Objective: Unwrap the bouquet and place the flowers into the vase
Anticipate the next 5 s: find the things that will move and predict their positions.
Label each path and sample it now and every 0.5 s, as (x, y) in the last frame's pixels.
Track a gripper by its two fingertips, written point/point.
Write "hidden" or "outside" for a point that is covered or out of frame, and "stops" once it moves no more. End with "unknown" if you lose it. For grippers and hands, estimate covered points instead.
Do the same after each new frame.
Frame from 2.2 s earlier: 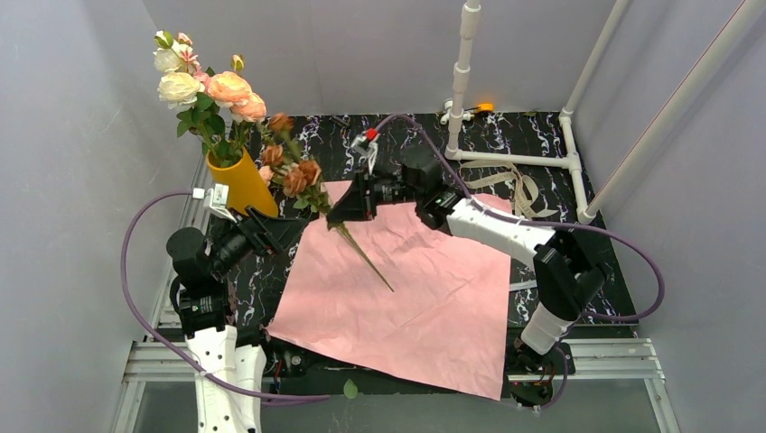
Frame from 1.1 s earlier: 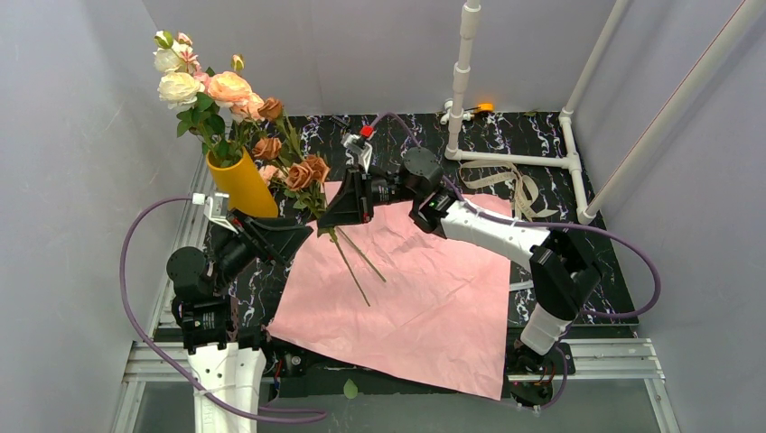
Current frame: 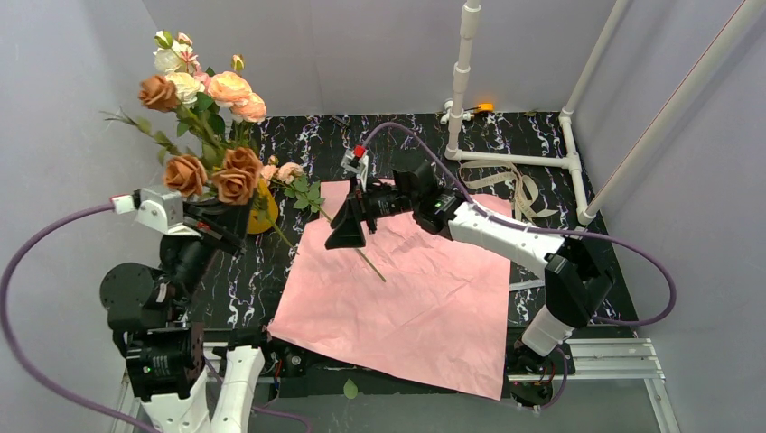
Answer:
brown rose stem: (201, 163) (131, 88) (143, 49) (160, 46) (170, 82) (171, 101) (171, 107) (170, 114) (169, 121) (169, 128) (169, 129)
peach rose stem: (309, 200) (309, 200) (309, 200) (309, 200) (309, 200) (309, 200) (322, 186) (334, 172) (347, 158) (360, 144) (355, 136)
robot's left gripper: (250, 188)/(250, 188) (176, 125)/(176, 125) (168, 70)/(168, 70) (173, 70)/(173, 70) (194, 118)/(195, 117) (188, 156)/(227, 141) (199, 186)/(239, 171) (213, 194)/(251, 182) (242, 207)/(277, 201) (266, 212)/(296, 217) (283, 192)/(303, 196)
robot's right gripper: (325, 245)/(330, 226) (336, 239)/(343, 216) (338, 238)/(346, 215) (339, 238)/(348, 216) (339, 236)/(350, 215) (344, 231)/(359, 217) (346, 236)/(357, 226) (344, 240)/(352, 232) (347, 238)/(347, 238) (355, 207)/(355, 207) (394, 189)/(394, 189)

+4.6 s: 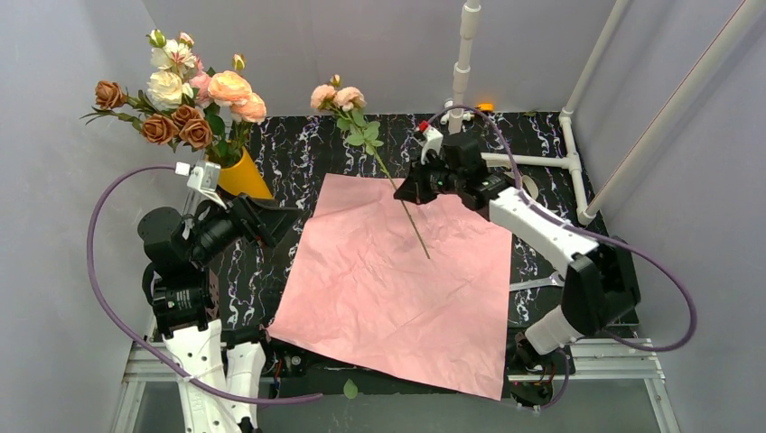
peach rose stem: (363, 141) (353, 135) (343, 129) (334, 123) (266, 126) (205, 99) (145, 69) (164, 72) (185, 75) (205, 80) (216, 95)
robot's left gripper: (279, 202)/(302, 207) (310, 160)/(324, 160) (336, 127)/(351, 125) (341, 118)/(341, 118) (274, 146)/(274, 146) (151, 147)/(151, 147) (162, 73)/(163, 73) (157, 56)/(157, 56) (201, 82)/(202, 82) (218, 100)/(218, 100) (218, 123)/(234, 123)
robot's right gripper: (394, 194)/(394, 194) (390, 185)/(390, 185) (385, 197)/(385, 197) (379, 211)/(379, 210) (381, 228)/(381, 209) (380, 226)/(383, 206) stops

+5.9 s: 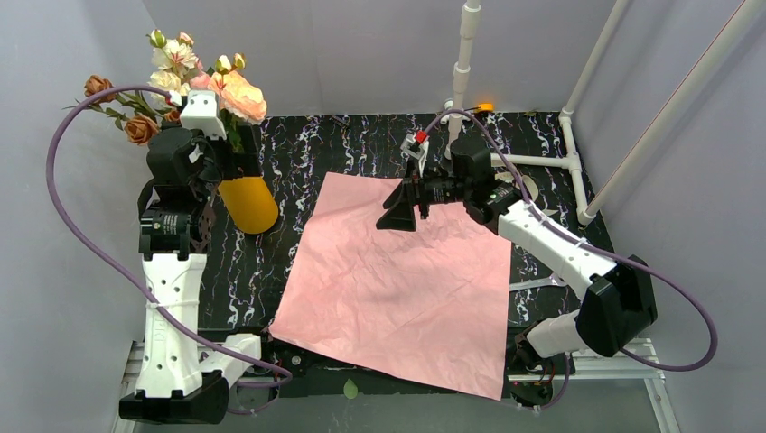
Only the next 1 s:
robot's left gripper: (209, 147)/(254, 146) (225, 189)/(268, 197) (250, 260)/(285, 269)
robot's right gripper: (376, 223)/(383, 205) (379, 224)/(390, 205) (426, 231)/(448, 207)

